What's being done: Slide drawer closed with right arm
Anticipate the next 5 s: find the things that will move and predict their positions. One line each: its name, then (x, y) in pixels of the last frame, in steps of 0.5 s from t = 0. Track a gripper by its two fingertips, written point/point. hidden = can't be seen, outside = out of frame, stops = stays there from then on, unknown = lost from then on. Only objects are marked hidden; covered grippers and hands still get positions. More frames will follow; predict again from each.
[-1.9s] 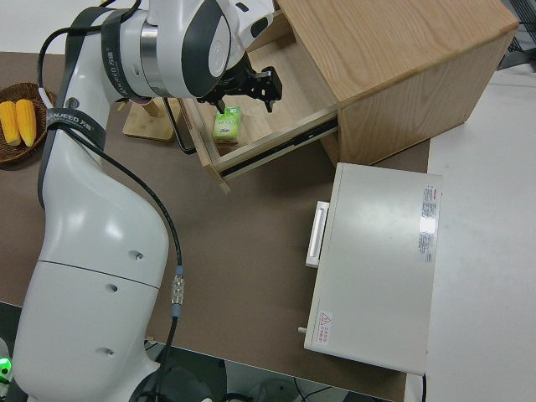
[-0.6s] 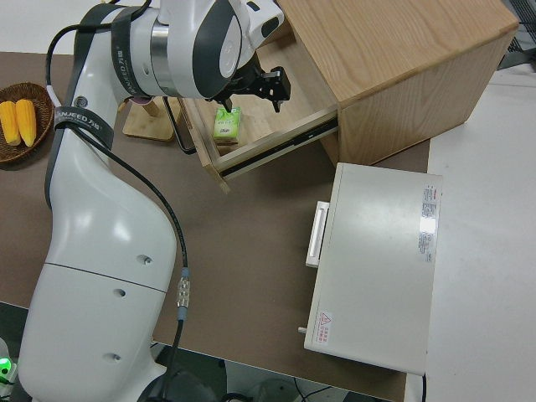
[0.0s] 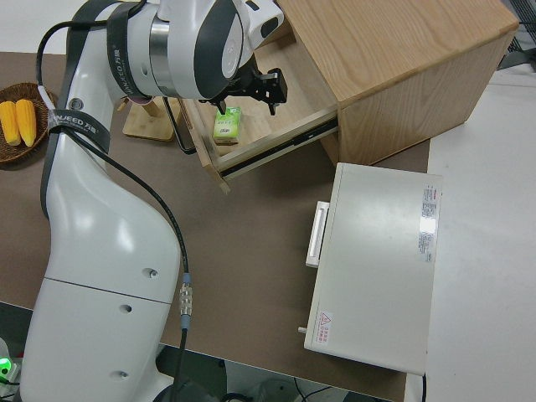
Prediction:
black two-finger gripper: (223, 114)/(273, 115) (218, 120)/(268, 122) (213, 127)/(264, 130) (207, 134)/(258, 137) (198, 143)/(252, 145) (188, 145)/(240, 149) (177, 135)/(219, 144) (166, 125)/(198, 139) (150, 123)/(172, 138) (129, 130)/(142, 142) (128, 136)/(138, 145)

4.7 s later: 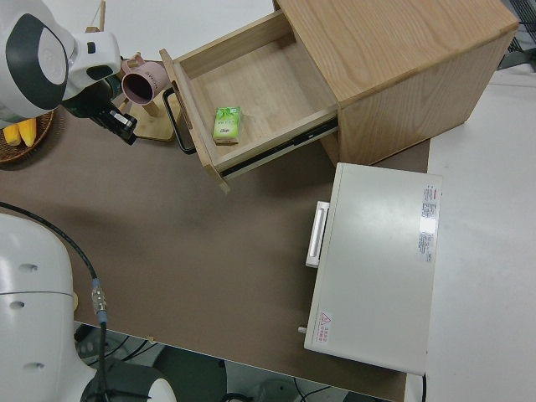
wooden drawer with black handle: (251, 101) (251, 101) (251, 101) (253, 101) (258, 98) (272, 92) (288, 85) (298, 80) (304, 78) (310, 77) (312, 76)
small green carton: (227, 125) (227, 125) (227, 125) (229, 124) (237, 120) (260, 111) (286, 97) (301, 90) hidden hidden hidden
black two-finger gripper: (122, 132)/(131, 143) (131, 138)/(141, 146) (139, 144)/(150, 150) (153, 146)/(165, 150) (178, 142)/(188, 145) (204, 134)/(210, 136) (235, 130)/(242, 129) (259, 128)/(268, 124) (277, 128)/(287, 124) (294, 127)/(307, 123) (277, 122)/(291, 115)

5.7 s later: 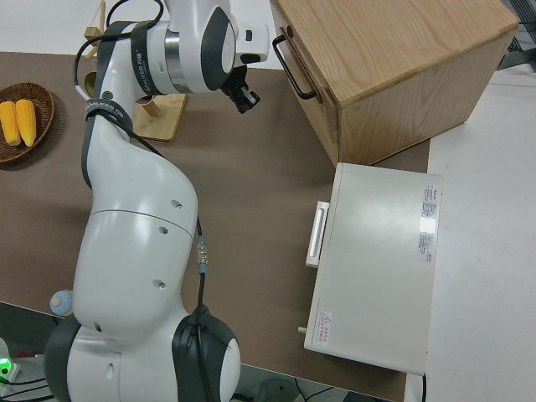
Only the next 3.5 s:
black two-finger gripper: (243, 112)/(257, 101) (218, 113)/(234, 109) (194, 113)/(212, 117) (174, 115)/(196, 124) (171, 122)/(211, 127) (171, 129)/(222, 131) (178, 135)/(228, 137) (185, 141)/(233, 142)

